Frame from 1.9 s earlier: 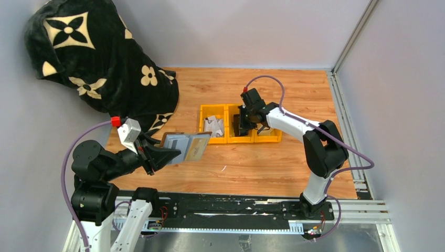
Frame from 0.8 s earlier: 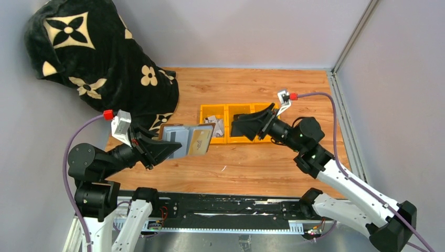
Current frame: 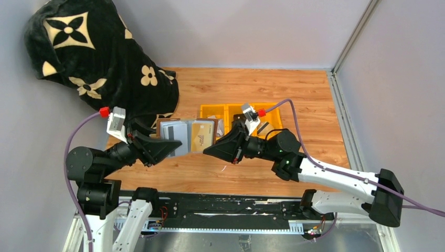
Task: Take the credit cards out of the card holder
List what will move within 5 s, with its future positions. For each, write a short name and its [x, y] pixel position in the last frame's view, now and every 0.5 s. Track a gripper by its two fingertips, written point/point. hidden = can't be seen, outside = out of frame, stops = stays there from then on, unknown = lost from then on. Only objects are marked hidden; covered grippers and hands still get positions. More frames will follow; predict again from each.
brown card holder with grey sleeves: [187, 137] [190, 155] [186, 169] [181, 177] [179, 171] [184, 170] [193, 172] [202, 172] [206, 165] [208, 157] [209, 158]
gold credit card: [202, 136] [202, 149] [194, 163] [186, 170] [185, 164] [188, 163] [192, 165] [197, 165] [200, 159] [200, 150] [200, 151]
robot's left gripper: [179, 136]/[181, 142] [175, 142]/[183, 167] [182, 150]/[187, 171] [185, 164]/[186, 171] [184, 162]/[184, 164] [184, 157]/[184, 159] [186, 156]/[187, 167] [191, 164]/[191, 168] [196, 162]/[196, 163] [197, 153]/[197, 153] [199, 160]/[199, 165]
robot's right gripper: [204, 149]/[204, 148] [211, 157]/[211, 156] [208, 175]/[208, 175] [198, 173]/[198, 172] [197, 175]/[197, 164] [189, 158]/[189, 157] [192, 155]/[192, 154] [195, 163]/[195, 162] [196, 158]/[198, 151] [203, 149]/[203, 148] [199, 150]/[199, 149]

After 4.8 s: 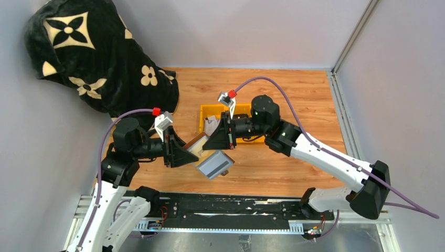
brown card holder with grey sleeves: [209, 156] [209, 160] [209, 164] [207, 155] [205, 146] [202, 141] [198, 137] [197, 136] [199, 140] stops
gold credit card: [201, 148] [200, 155] [199, 161] [199, 150] [198, 141] [195, 136] [192, 133] [191, 133] [191, 139] stops
robot's left gripper: [197, 153]/[198, 158] [200, 168]/[200, 171] [200, 171]/[200, 172] [200, 158]/[200, 160] [200, 148]/[200, 149] [199, 145]/[199, 146] [197, 141]/[197, 143] [197, 139]/[197, 140] [200, 149]/[200, 151] stops
robot's right gripper: [203, 147]/[203, 147] [197, 157]/[197, 156] [196, 160]/[196, 159] [211, 143]/[218, 133] [205, 149]/[209, 147] [198, 141]/[200, 140] [197, 136]/[197, 136] [196, 133]/[196, 133] [200, 139]/[200, 139] [207, 141]/[207, 141] [199, 140]/[200, 139]

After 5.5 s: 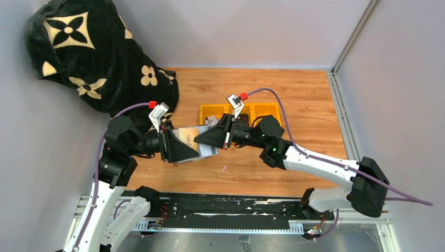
gold credit card: [188, 141] [194, 145] [199, 147] [201, 147] [200, 145] [202, 146] [204, 146] [210, 142] [241, 130] [268, 120] [268, 124]
robot's left gripper: [198, 150]/[199, 154] [199, 153]/[198, 156] [199, 152]/[199, 153] [199, 152]/[199, 153] [198, 149]/[198, 150] [198, 149]/[198, 151] [198, 148]/[197, 150] [197, 147]/[197, 148] [191, 141]/[192, 142] [188, 150]/[189, 152] [188, 154]/[189, 156]
robot's right gripper: [194, 140]/[194, 140] [200, 141]/[200, 141] [206, 144]/[206, 144] [209, 147]/[209, 147] [206, 148]/[205, 148] [209, 149]/[209, 149] [209, 150]/[207, 148] [208, 147]/[208, 147] [242, 130]/[242, 130] [274, 117]/[274, 117] [267, 124]/[267, 124]

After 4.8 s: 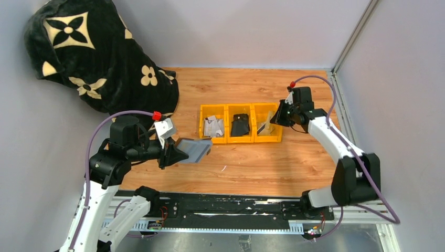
brown card holder with grey sleeves: [193, 150] [194, 151] [202, 157] [206, 157] [197, 165] [195, 167] [197, 165] [197, 169] stops
robot's left gripper: [188, 154]/[189, 156] [188, 153]/[189, 156] [195, 156]/[195, 159] [203, 157]/[203, 160] [197, 164]/[197, 166] [196, 165]/[196, 167] [198, 148]/[198, 162] [198, 165]/[197, 173] [197, 168]/[197, 171] [195, 136]/[198, 157] [163, 131]/[179, 138]
robot's right gripper: [271, 121]/[271, 121] [266, 126]/[267, 126] [255, 110]/[264, 110] [218, 165]/[219, 154] [208, 170]/[209, 167] [227, 152]/[233, 152] [236, 144]/[244, 144] [235, 145]/[243, 145] [237, 142]/[246, 143] [258, 125]/[273, 125] [304, 131]/[323, 140]

